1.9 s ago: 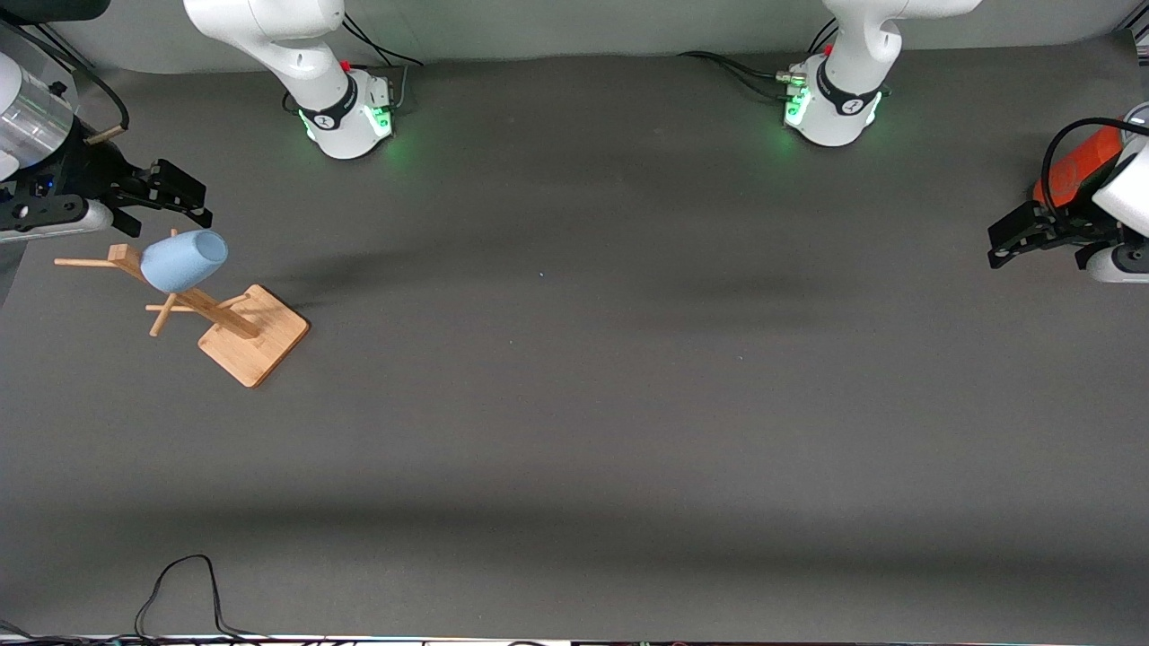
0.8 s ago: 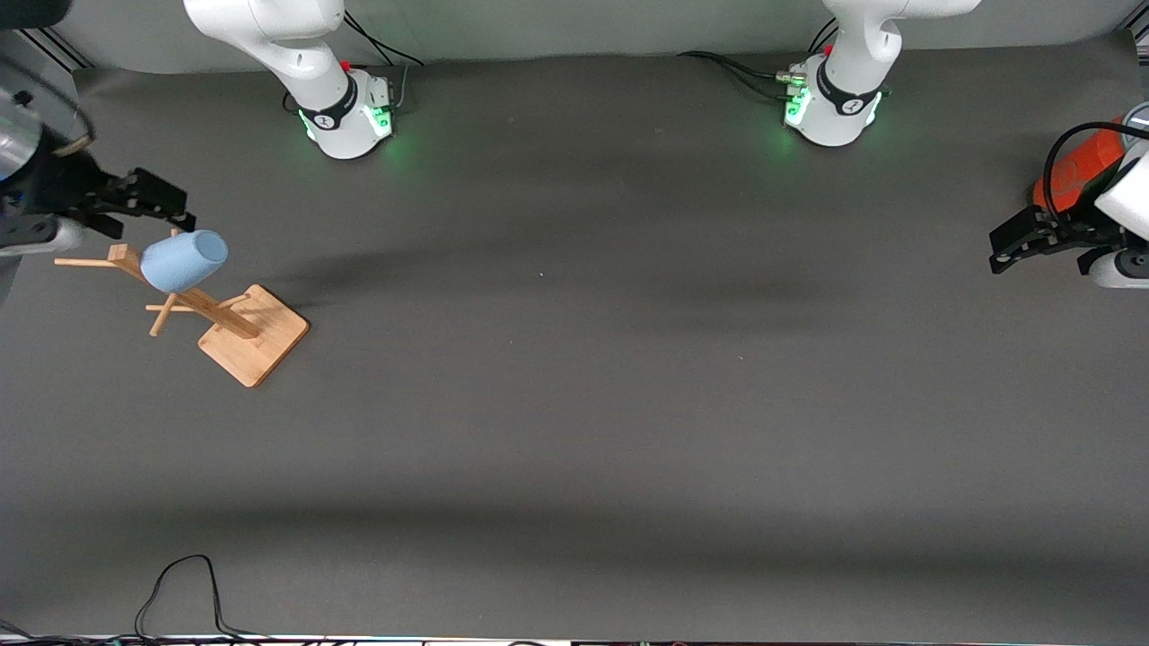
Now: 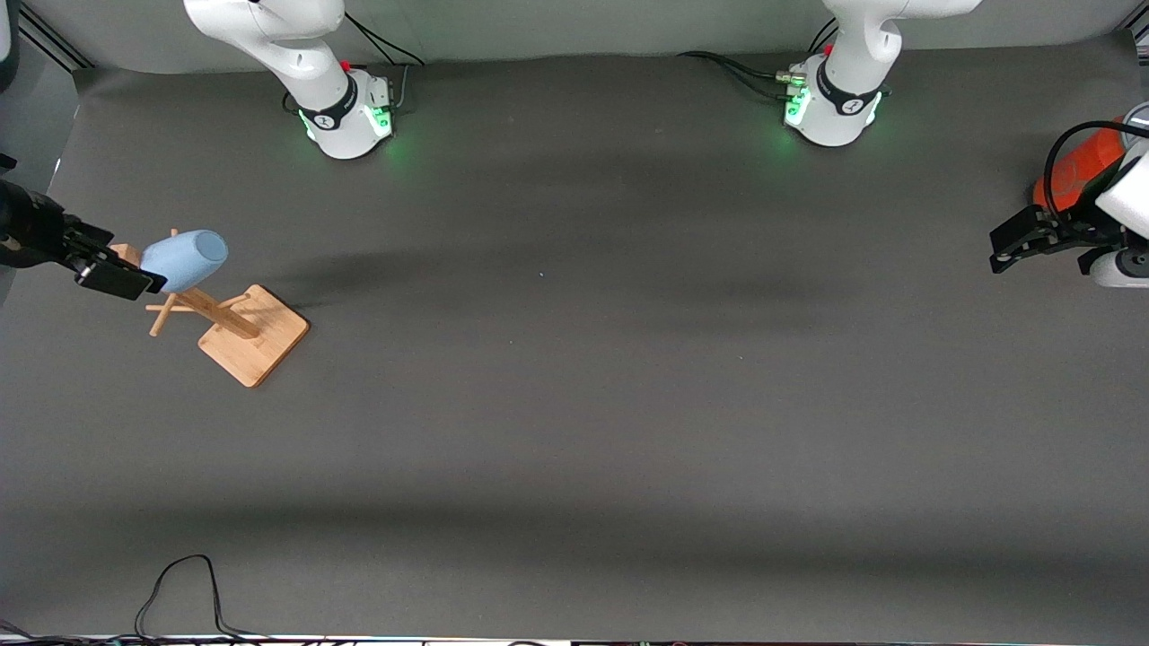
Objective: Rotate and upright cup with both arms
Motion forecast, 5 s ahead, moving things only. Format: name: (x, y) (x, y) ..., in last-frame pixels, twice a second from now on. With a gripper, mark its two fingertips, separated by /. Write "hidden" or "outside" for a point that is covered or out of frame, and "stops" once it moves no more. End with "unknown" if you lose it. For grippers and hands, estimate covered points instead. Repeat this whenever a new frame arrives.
light blue cup: (185, 260) (185, 260) (185, 259) (185, 259) (184, 263) (181, 265) (178, 263) (185, 259) (198, 253) (234, 257) (309, 278)
robot's right gripper: (113, 242)/(161, 284) (156, 228)/(200, 274) (171, 209)/(210, 254) (184, 221)/(220, 264) (199, 233)/(225, 267) (201, 234)/(225, 267) (197, 232)/(217, 269) (202, 227)/(219, 264) (208, 220)/(224, 260) (248, 215)/(264, 255) (319, 235)/(340, 271)

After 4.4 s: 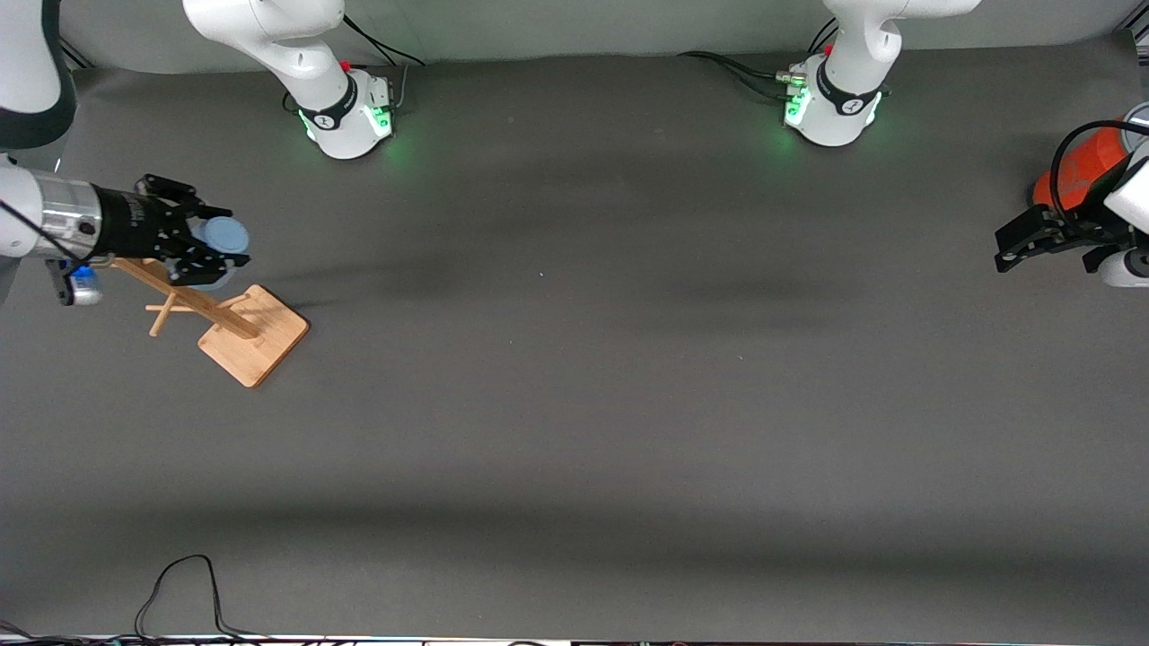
light blue cup: (215, 251) (290, 273) (353, 331) (406, 417) (460, 502) (482, 518) (509, 516) (546, 519) (577, 525) (597, 532) (615, 539)
robot's left gripper: (1001, 265)/(1083, 265) (1001, 265)/(1083, 265) (1003, 267)/(1084, 267) (994, 275)/(1070, 268) (991, 279)/(1066, 270) (989, 278)/(1063, 269) (988, 278)/(1062, 269) (989, 280)/(1063, 270) (953, 318)/(1009, 294) (908, 407)/(924, 358) (751, 467)/(754, 415)
robot's right gripper: (233, 217)/(249, 258) (294, 224)/(313, 262) (406, 281)/(433, 309) (522, 333)/(547, 343) (582, 338)/(598, 341) (559, 340)/(588, 344) (498, 352)/(552, 357) (403, 352)/(460, 353) (314, 333)/(372, 337) (253, 323)/(310, 330) (246, 330)/(303, 337)

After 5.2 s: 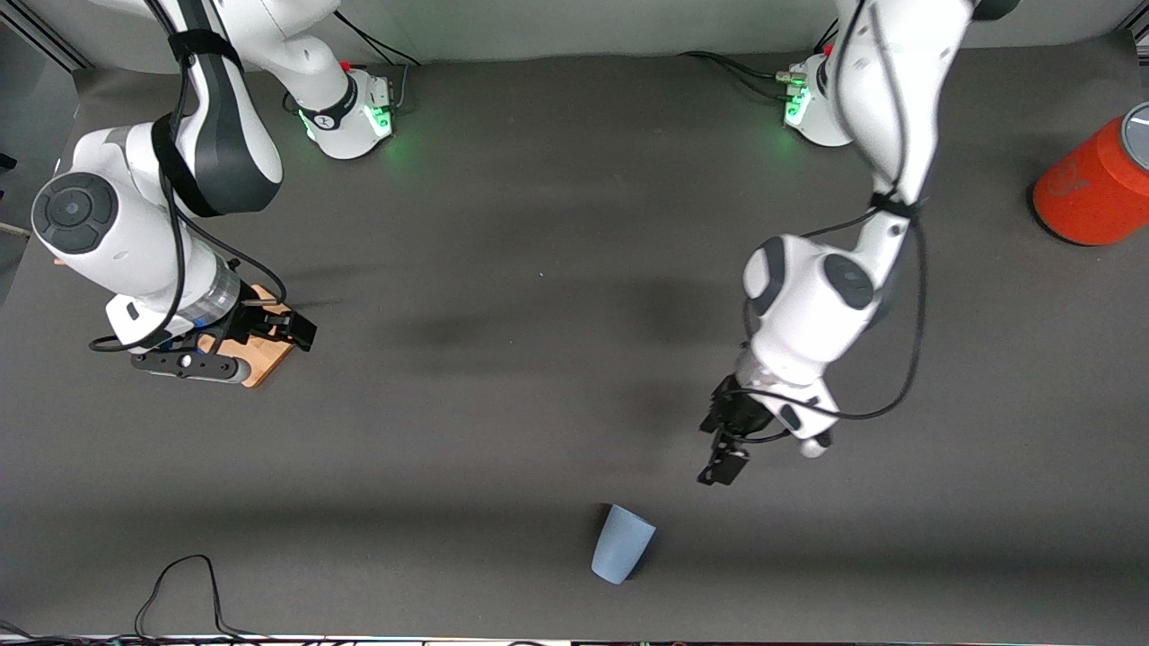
light blue cup: (623, 542) (647, 557) (666, 572) (681, 586) (693, 599) (695, 599) (690, 595) stops
robot's left gripper: (707, 480)/(708, 431) (679, 507)/(680, 463) (671, 540)/(671, 498) (724, 578)/(717, 532) (722, 579)/(715, 536) (759, 599)/(748, 556) (741, 587)/(737, 569) (729, 587)/(725, 553) (708, 586)/(706, 551) (712, 584)/(711, 559) (710, 581)/(710, 571)
robot's right gripper: (247, 337)/(305, 344) (227, 310)/(287, 314) (143, 261)/(206, 261) (127, 245)/(193, 246) (121, 243)/(188, 244) (130, 237)/(199, 237) (124, 233)/(192, 230) stops

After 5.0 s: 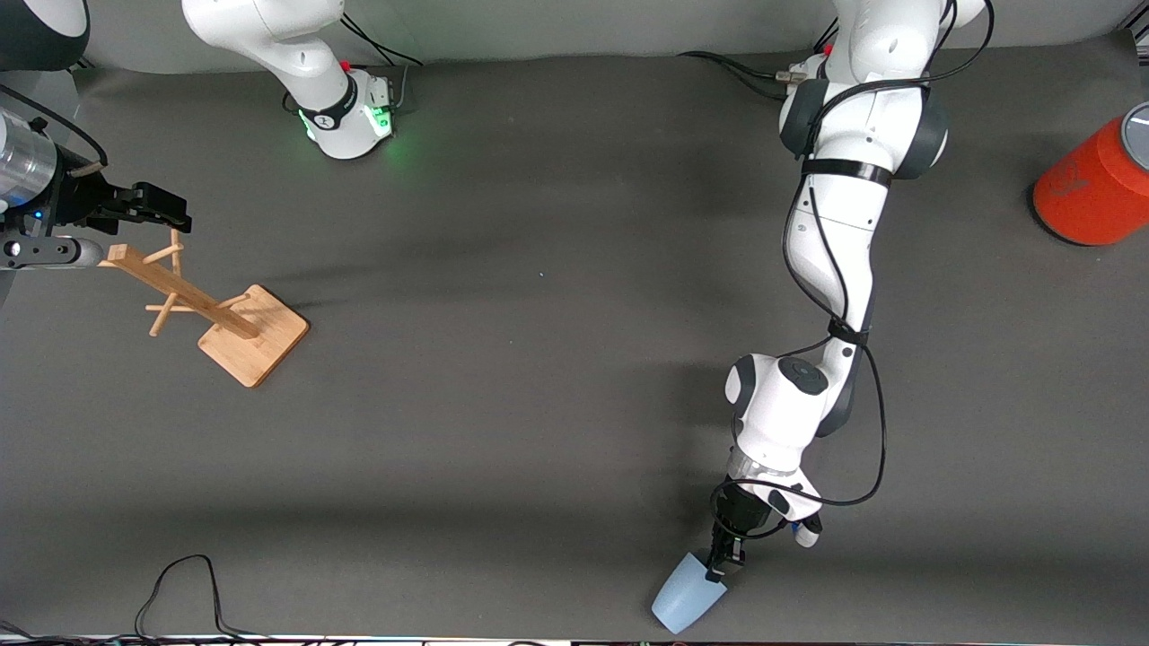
light blue cup: (688, 592) (684, 586) (680, 580) (686, 522) (686, 428) hidden hidden hidden hidden hidden (641, 300)
robot's left gripper: (710, 581)/(710, 570) (710, 580)/(710, 579) (707, 586)/(707, 584) (704, 537)/(704, 535) (711, 434)/(711, 432) (681, 360)/(682, 359) (665, 330)/(666, 328) (645, 323)/(646, 322) (636, 330)/(648, 309) (637, 331)/(664, 287) (723, 357)/(764, 316)
robot's right gripper: (119, 228)/(186, 226) (103, 228)/(173, 226) (102, 253)/(175, 250) (111, 256)/(184, 251) (134, 262)/(208, 253) (134, 266)/(208, 258) (128, 267)/(202, 259) (124, 267)/(198, 260) (102, 269)/(178, 261) (136, 279)/(206, 268) (141, 279)/(212, 267)

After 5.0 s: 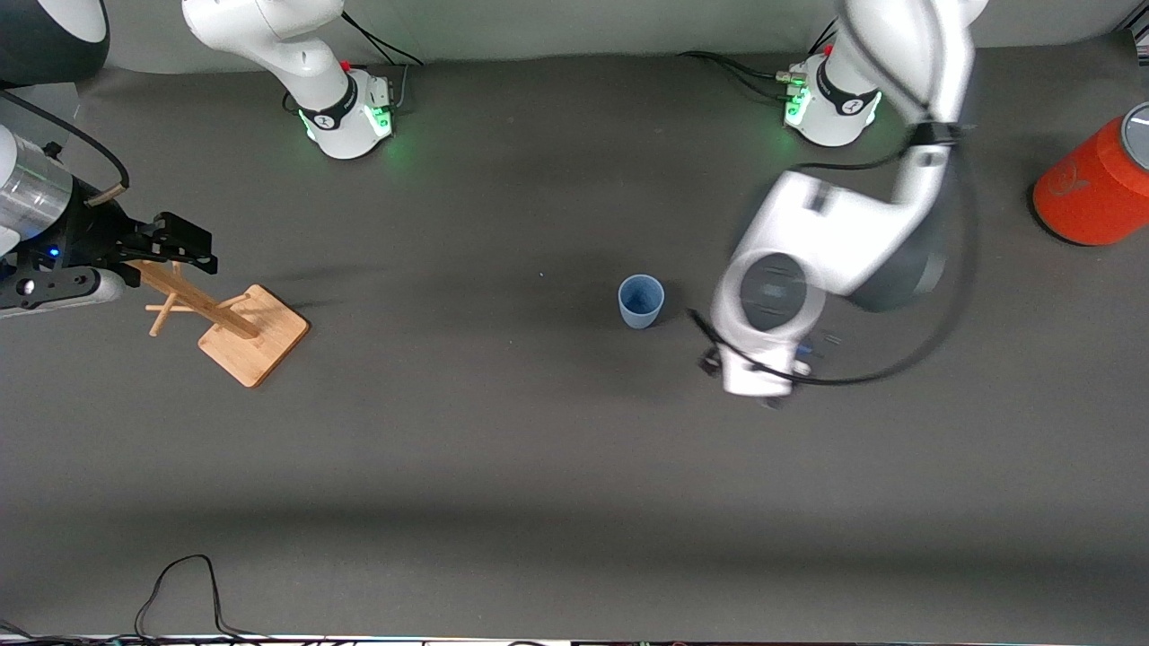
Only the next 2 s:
robot's left gripper: (713, 354)/(753, 312) (851, 373)/(906, 339) (941, 333)/(1008, 311) (993, 268)/(1072, 265) (1000, 258)/(1080, 259)
robot's right gripper: (142, 279)/(213, 267) (129, 284)/(198, 275) (95, 264)/(164, 258) (96, 241)/(166, 234) (108, 234)/(178, 225)

